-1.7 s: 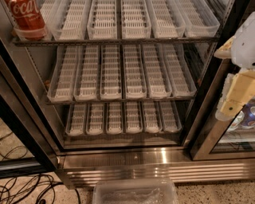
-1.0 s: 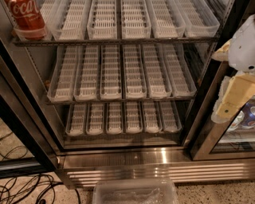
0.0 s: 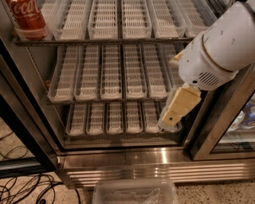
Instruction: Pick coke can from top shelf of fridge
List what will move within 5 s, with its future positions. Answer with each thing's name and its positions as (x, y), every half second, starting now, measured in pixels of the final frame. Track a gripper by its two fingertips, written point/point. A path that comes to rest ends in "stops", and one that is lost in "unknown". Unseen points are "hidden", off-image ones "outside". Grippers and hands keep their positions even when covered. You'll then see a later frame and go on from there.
robot gripper: (161, 126)/(169, 62) (136, 125)/(149, 61) (112, 120)/(129, 56) (89, 113)/(109, 50) (61, 102)/(92, 41) (30, 88)/(78, 31) (0, 74)/(64, 21) (0, 69)/(69, 36) (0, 65)/(67, 42) (0, 59)/(59, 41) (0, 50)/(56, 34)

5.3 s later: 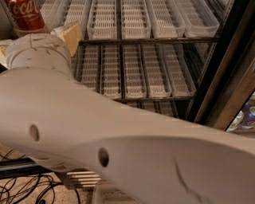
robot gripper: (0, 45)/(53, 30) (0, 42)/(49, 28) (1, 38)/(43, 25) (0, 35)/(40, 22) (0, 33)/(37, 18) (0, 29)/(31, 16) (0, 28)/(28, 16) (0, 28)/(28, 16) (3, 26)/(34, 16) (7, 21)/(41, 14) (11, 17)/(48, 11)

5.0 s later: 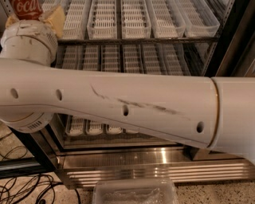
robot gripper: (11, 17)/(48, 11) (11, 17)/(47, 11) (9, 16)/(45, 11) (5, 14)/(41, 9) (2, 13)/(38, 8) (4, 13)/(38, 7) (7, 12)/(37, 6) (8, 11)/(38, 5) (9, 8)/(39, 2) (20, 5)/(50, 1) (32, 2)/(60, 1)

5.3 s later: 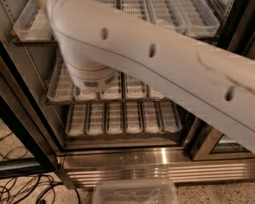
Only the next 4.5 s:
red Coca-Cola can: hidden hidden hidden (65, 9) (45, 10) (33, 16) (36, 16) (57, 16) (92, 23) (117, 34)
robot gripper: (39, 0)/(68, 0) (45, 0)/(73, 0) (52, 0)/(78, 0) (48, 0)/(74, 0) (24, 0)/(50, 0) (9, 4)/(35, 0) (10, 3)/(36, 0) (28, 3)/(51, 0) (65, 19)/(82, 10) (91, 38)/(105, 26)

